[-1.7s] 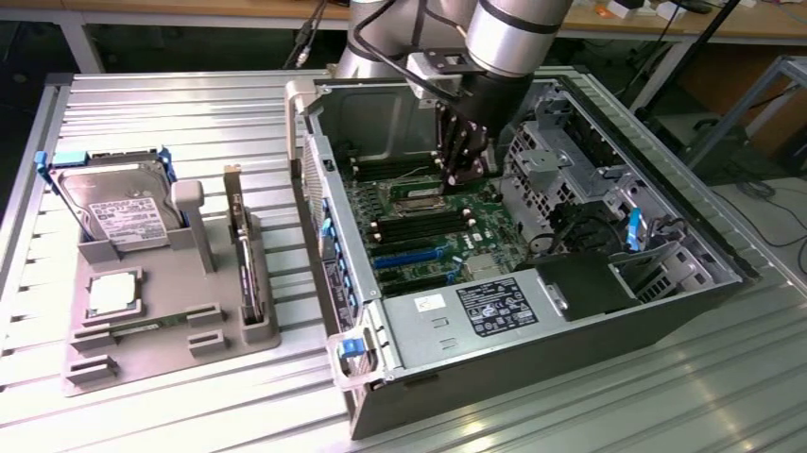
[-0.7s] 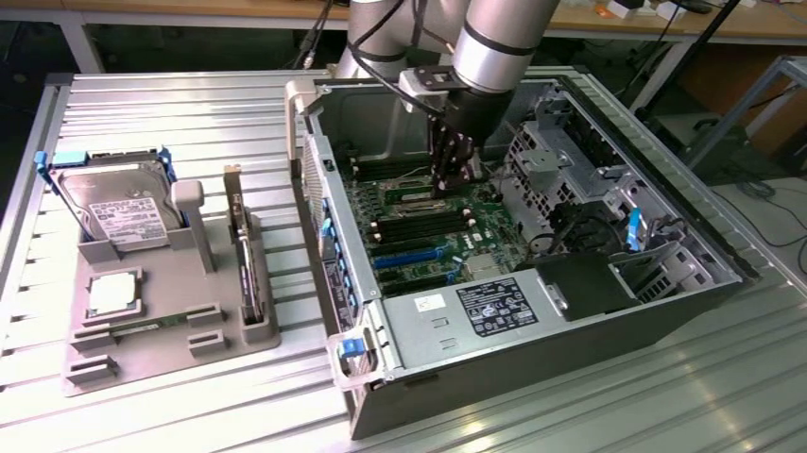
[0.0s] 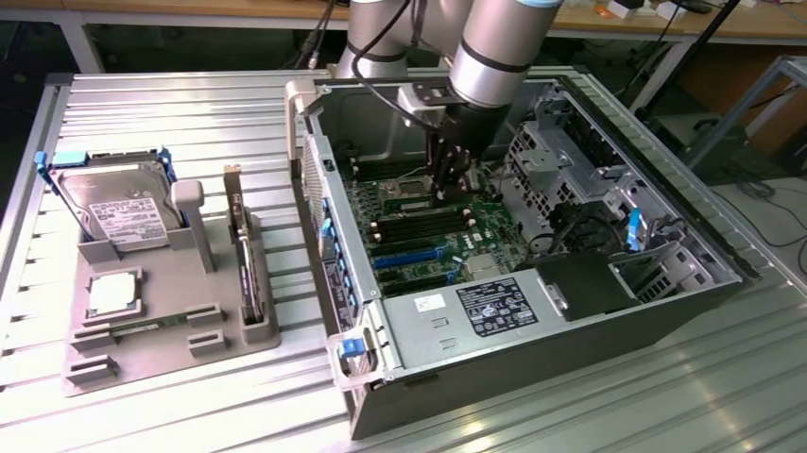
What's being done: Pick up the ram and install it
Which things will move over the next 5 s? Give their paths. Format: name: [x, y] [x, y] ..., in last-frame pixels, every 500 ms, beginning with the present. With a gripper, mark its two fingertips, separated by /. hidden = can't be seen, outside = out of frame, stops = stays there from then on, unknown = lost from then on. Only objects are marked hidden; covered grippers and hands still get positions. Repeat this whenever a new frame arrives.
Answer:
green RAM stick: [429, 203] [428, 209] [427, 214] [427, 216] [427, 219] stops
gripper: [433, 202]/[435, 204] [432, 210]/[434, 213] [432, 212]/[434, 215] [433, 214]/[434, 217] [433, 216]/[434, 219] [433, 219]/[434, 222] stops

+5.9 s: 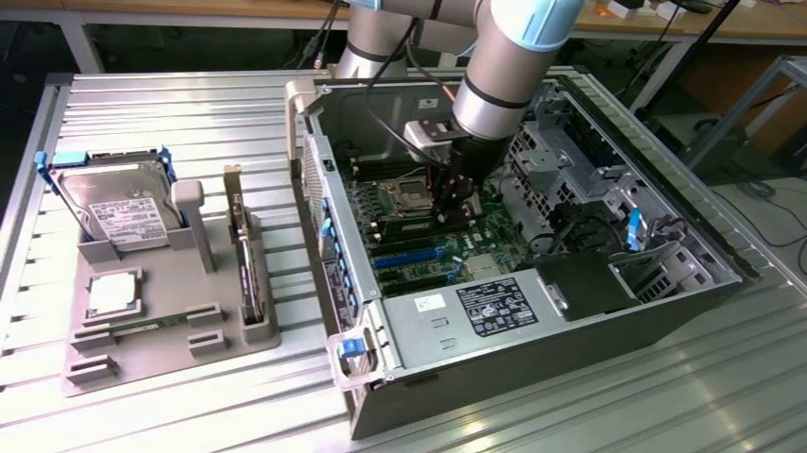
gripper: [435, 224]/[437, 226] [435, 224]/[437, 226] [435, 225]/[436, 228] [434, 223]/[437, 230] [437, 213]/[441, 220] [441, 202]/[445, 208] [451, 203]/[451, 203] [455, 202]/[455, 202] [455, 202]/[455, 202] [472, 202]/[472, 202] [470, 209]/[470, 209]

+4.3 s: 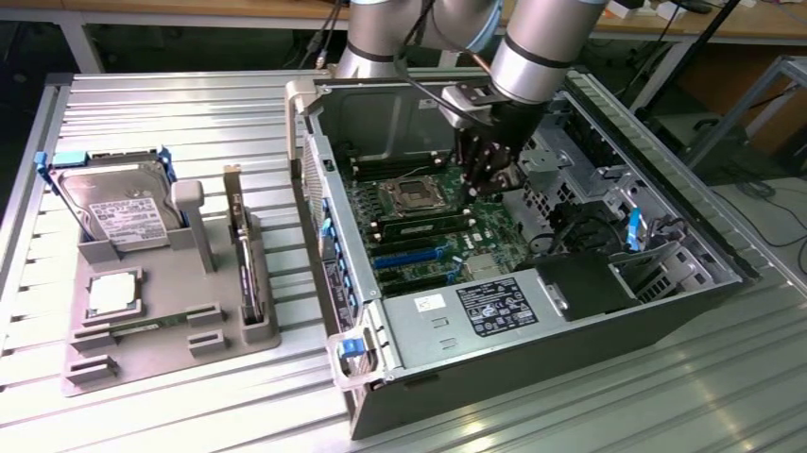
gripper: [465, 201]/[465, 201] [471, 206]/[471, 206] [469, 213]/[469, 213] [466, 208]/[466, 208] [441, 210]/[441, 210] [420, 213]/[420, 213] [399, 216]/[399, 216] [395, 218]/[395, 218] [393, 223]/[393, 224] stops

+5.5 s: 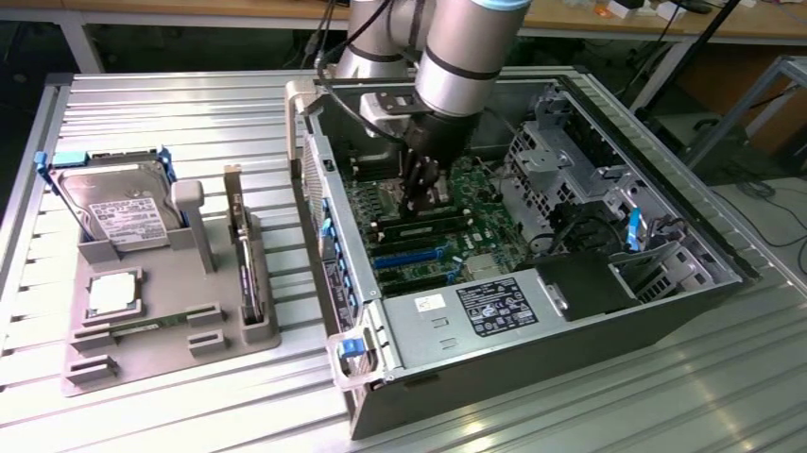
gripper: [405, 215]/[405, 215] [434, 206]/[434, 206] [459, 194]/[459, 195] [468, 177]/[468, 177] stops

